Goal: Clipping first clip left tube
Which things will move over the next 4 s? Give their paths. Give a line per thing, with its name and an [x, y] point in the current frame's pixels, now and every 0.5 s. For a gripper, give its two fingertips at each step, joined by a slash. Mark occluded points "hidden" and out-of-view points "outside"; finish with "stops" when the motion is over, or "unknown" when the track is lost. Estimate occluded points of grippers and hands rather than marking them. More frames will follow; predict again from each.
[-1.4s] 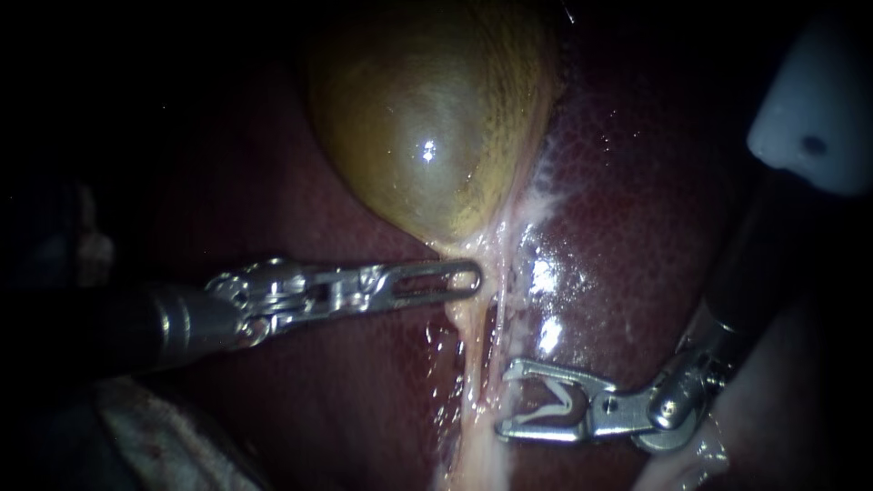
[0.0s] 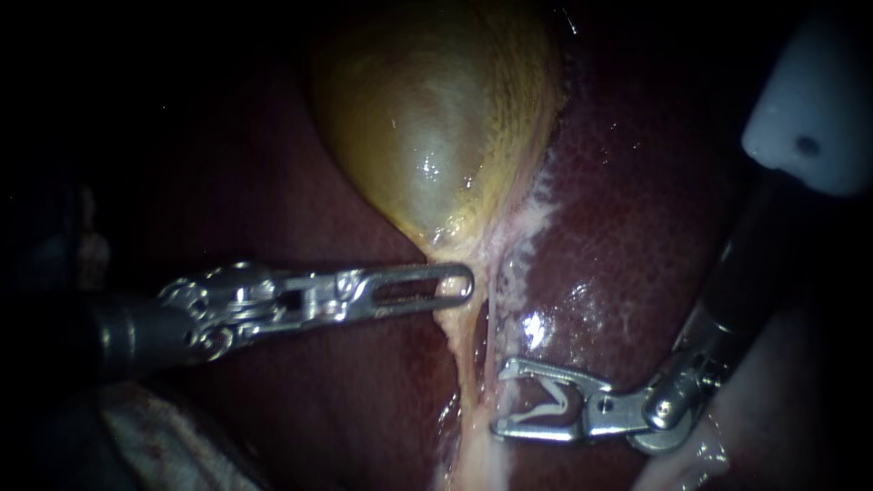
white surgical clip: [537, 397] [524, 396] [516, 392] [503, 394] [490, 398] [478, 403] [474, 407] [479, 409] [483, 406]
right gripper: [502, 366]/[492, 428] [491, 363]/[482, 427] [485, 358]/[474, 421] [472, 361]/[461, 422] [457, 366]/[447, 425] [447, 371]/[438, 430] [443, 382]/[435, 427] [444, 393]/[441, 406] [449, 390]/[446, 404]

